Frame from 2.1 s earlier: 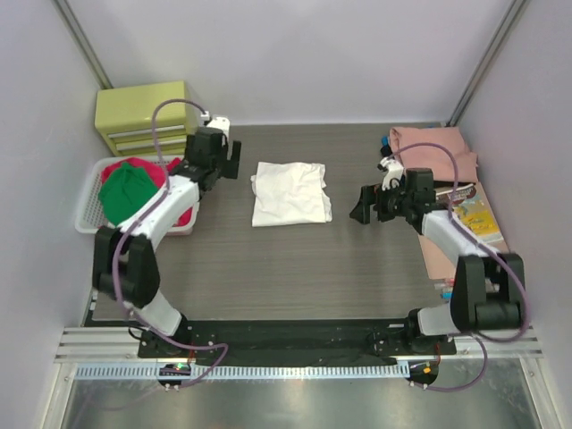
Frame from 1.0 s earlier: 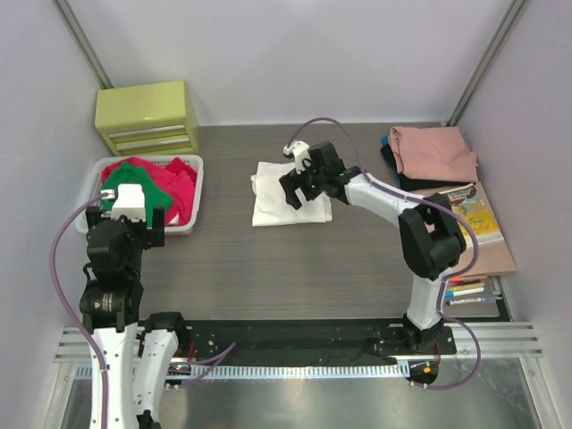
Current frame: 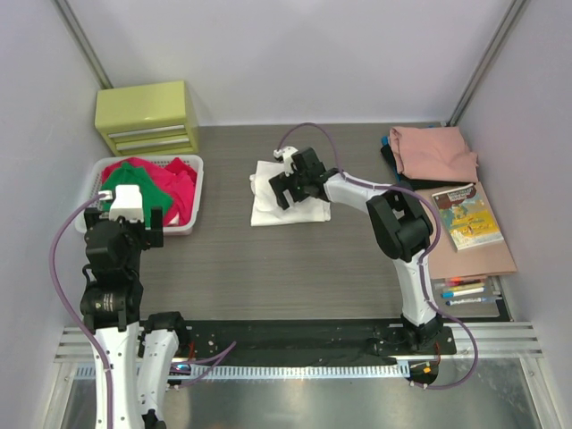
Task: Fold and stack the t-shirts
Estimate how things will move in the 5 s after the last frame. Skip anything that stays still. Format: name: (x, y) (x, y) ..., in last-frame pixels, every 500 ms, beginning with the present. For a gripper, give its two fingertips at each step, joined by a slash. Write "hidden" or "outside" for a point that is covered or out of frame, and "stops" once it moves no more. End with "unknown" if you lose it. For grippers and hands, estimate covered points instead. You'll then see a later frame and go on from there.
white folded t-shirt: (289, 194) (275, 217) (240, 258) (256, 252) stops
pink folded t-shirt: (433, 154) (433, 154) (433, 154) (433, 154) (433, 154) (433, 154) (433, 154) (431, 154) (410, 156) (389, 157) (363, 168)
black folded t-shirt: (426, 164) (426, 164) (426, 164) (426, 164) (426, 164) (426, 164) (426, 164) (425, 164) (405, 167) (385, 170) (362, 182)
blue folded t-shirt: (416, 156) (416, 156) (416, 156) (416, 156) (416, 156) (416, 156) (416, 156) (415, 157) (395, 159) (375, 161) (351, 172)
robot's left gripper: (111, 220)/(151, 218) (114, 222)/(153, 220) (113, 222)/(153, 221) (121, 227)/(160, 226) (123, 228)/(161, 226) (126, 228)/(164, 226) (129, 227)/(166, 226) stops
robot's right gripper: (278, 204)/(299, 190) (265, 229)/(282, 210) (237, 268)/(249, 245) (255, 245)/(271, 219) (303, 120)/(335, 104) (361, 127)/(392, 119) (417, 142)/(447, 143) (410, 144)/(438, 148) (406, 160)/(432, 167) (389, 165)/(414, 169) (346, 183)/(368, 182)

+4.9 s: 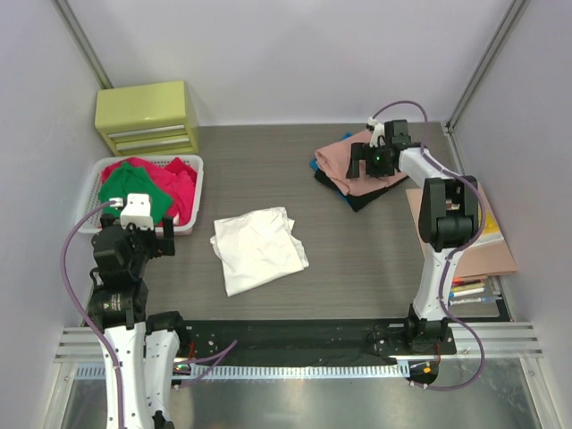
pink folded t-shirt: (362, 163) (372, 198) (369, 219) (367, 222) (366, 222) (366, 222) (366, 222) (366, 221) (363, 215) (347, 177) (344, 164)
black folded t-shirt: (360, 176) (369, 212) (366, 233) (364, 236) (364, 236) (364, 236) (364, 236) (364, 236) (361, 229) (345, 191) (341, 178)
blue folded t-shirt: (349, 167) (356, 200) (353, 219) (350, 222) (350, 223) (350, 223) (350, 223) (350, 222) (348, 217) (335, 182) (331, 170)
robot's left gripper: (131, 227)/(169, 227) (132, 227)/(169, 228) (133, 227)/(170, 228) (133, 227)/(170, 228) (148, 227)/(183, 232) (199, 218)/(216, 226) (192, 228)/(219, 232) (166, 224)/(199, 229) (161, 225)/(195, 230) (157, 225)/(191, 229) (155, 225)/(190, 229)
robot's right gripper: (348, 178)/(370, 177) (360, 216)/(381, 212) (356, 240)/(377, 232) (356, 237)/(377, 226) (360, 188)/(384, 171) (348, 214)/(367, 198) (316, 230)/(335, 211) (344, 219)/(369, 203) (344, 229)/(368, 220) (327, 184)/(350, 178) (323, 171)/(347, 165)

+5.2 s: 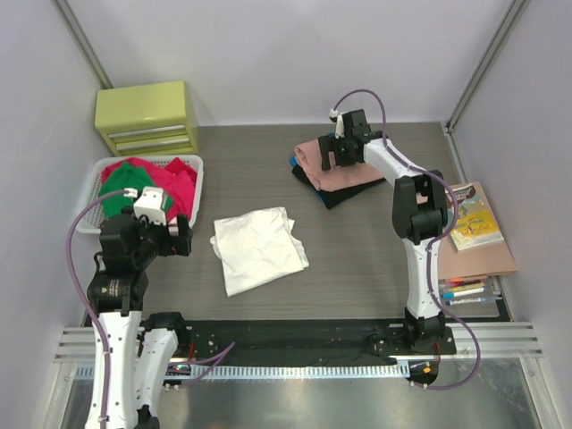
pink folded t-shirt: (342, 160) (342, 160) (342, 160) (342, 160) (342, 160) (343, 160) (344, 159) (357, 159) (386, 159) stops
black folded t-shirt: (340, 173) (340, 173) (340, 173) (340, 173) (340, 173) (340, 173) (341, 173) (352, 171) (380, 171) stops
blue folded t-shirt: (330, 166) (330, 166) (330, 166) (330, 166) (330, 166) (331, 166) (332, 165) (344, 163) (372, 163) stops
robot's left gripper: (158, 225)/(192, 229) (159, 226)/(192, 230) (191, 228)/(216, 233) (222, 250)/(236, 241) (207, 246)/(227, 233) (169, 215)/(201, 212) (150, 206)/(186, 206) (145, 207)/(181, 207) (150, 208)/(186, 209) (157, 213)/(191, 215) (156, 214)/(190, 216)
robot's right gripper: (325, 166)/(349, 161) (351, 136)/(383, 128) (352, 216)/(376, 201) (343, 217)/(364, 204) (330, 220)/(350, 210) (328, 220)/(350, 206) (320, 168)/(345, 157) (335, 162)/(360, 156) (370, 161)/(396, 159) (366, 162)/(393, 157) (349, 196)/(373, 180)

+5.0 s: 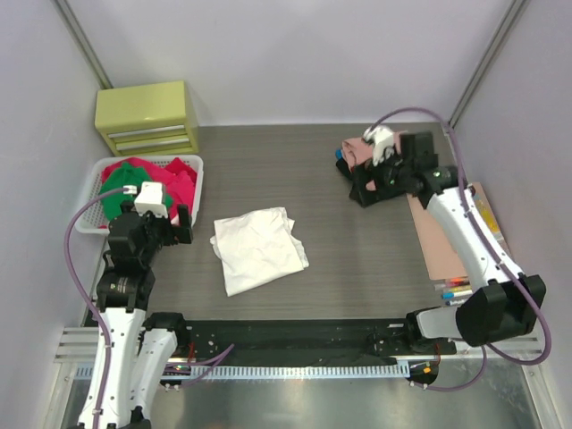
white folded t-shirt: (258, 249) (258, 249) (258, 249) (257, 249) (255, 246) (254, 227) (269, 213) (275, 211) stops
robot's left gripper: (156, 214)/(190, 216) (155, 215)/(189, 215) (155, 216)/(189, 216) (155, 216)/(189, 216) (154, 217)/(188, 217) (155, 218)/(189, 218) (156, 218)/(190, 218) (158, 218)/(191, 219) (162, 219)/(195, 221) (175, 220)/(205, 222) (231, 230)/(240, 233)
robot's right gripper: (349, 196)/(373, 180) (306, 256)/(318, 228) (265, 253)/(274, 224) (251, 265)/(259, 237) (250, 274)/(257, 248) (245, 249)/(257, 225) (258, 236)/(273, 214) (264, 232)/(280, 212) (283, 160)/(311, 133) (383, 202)/(415, 185) (334, 218)/(353, 194)

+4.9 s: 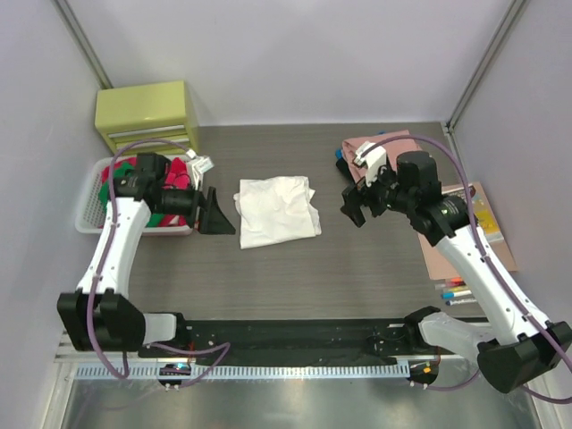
white folded t-shirt: (277, 211) (277, 211) (277, 211) (277, 211) (277, 211) (277, 211) (277, 211) (277, 211) (288, 224) (298, 236) (298, 236)
robot's left gripper: (223, 222)/(236, 229) (244, 225)/(248, 221) (238, 214)/(239, 209) (251, 220)/(255, 217) (225, 200)/(249, 209) (169, 187)/(202, 191) (152, 192)/(186, 193) (150, 195)/(184, 195) (151, 195)/(185, 196) (156, 197)/(189, 198) (179, 201)/(209, 207)
robot's right gripper: (341, 208)/(364, 184) (322, 236)/(335, 220) (312, 217)/(323, 207) (322, 215)/(333, 205) (326, 221)/(340, 207) (306, 223)/(325, 202) (276, 202)/(295, 182) (272, 213)/(291, 195) (287, 235)/(306, 218) (310, 253)/(330, 235) (326, 227)/(349, 205)

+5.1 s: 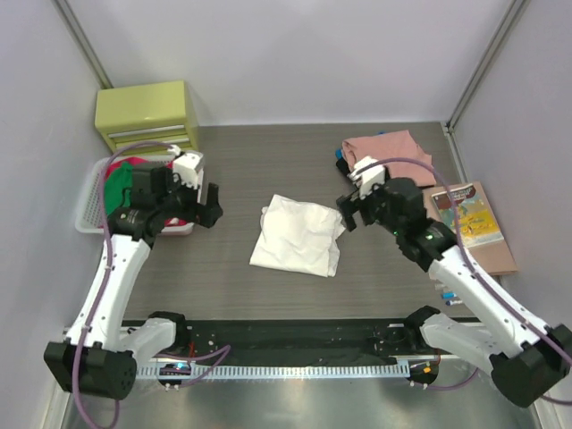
robot's left gripper: (195, 201)/(223, 211) (240, 219)/(259, 224) (253, 235)/(267, 228) (258, 235)/(269, 225) (257, 237)/(268, 226) (249, 234)/(265, 225) (253, 233)/(267, 222) (270, 229)/(284, 218) (275, 230)/(281, 225) (278, 230)/(278, 229) (279, 230)/(279, 230)
robot's right gripper: (339, 208)/(366, 188) (347, 217)/(373, 201) (353, 236)/(370, 232) (345, 244)/(351, 248) (344, 241)/(349, 246) (329, 237)/(340, 238) (331, 229)/(342, 230) (323, 227)/(333, 228) (319, 227)/(325, 228) (322, 231)/(322, 231) (320, 234)/(320, 234)

